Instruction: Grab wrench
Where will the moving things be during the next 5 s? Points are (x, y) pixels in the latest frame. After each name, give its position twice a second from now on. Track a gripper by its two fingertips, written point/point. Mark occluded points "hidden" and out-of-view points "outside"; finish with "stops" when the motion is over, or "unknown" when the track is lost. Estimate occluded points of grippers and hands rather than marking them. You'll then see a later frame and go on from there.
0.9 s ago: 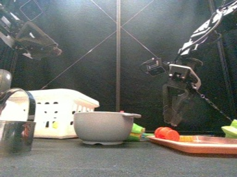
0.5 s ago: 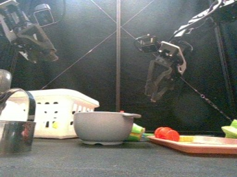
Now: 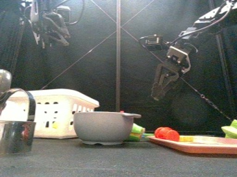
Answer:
orange toy wrench: hidden hidden hidden hidden hidden hidden hidden hidden hidden (48, 126) (54, 122)
left gripper: (68, 45)/(43, 48) (59, 58)/(53, 60) (53, 81)/(44, 82) (51, 103)/(37, 103) (52, 116)/(35, 116) (54, 121)/(38, 121) (55, 126)/(41, 126) (55, 128)/(41, 129) (53, 129)/(43, 129) (51, 126)/(47, 127) (55, 119)/(51, 119)
right gripper: (156, 100)/(153, 97) (162, 105)/(159, 103) (164, 107)/(161, 105) (166, 109)/(163, 107) (167, 110)/(165, 108) stops

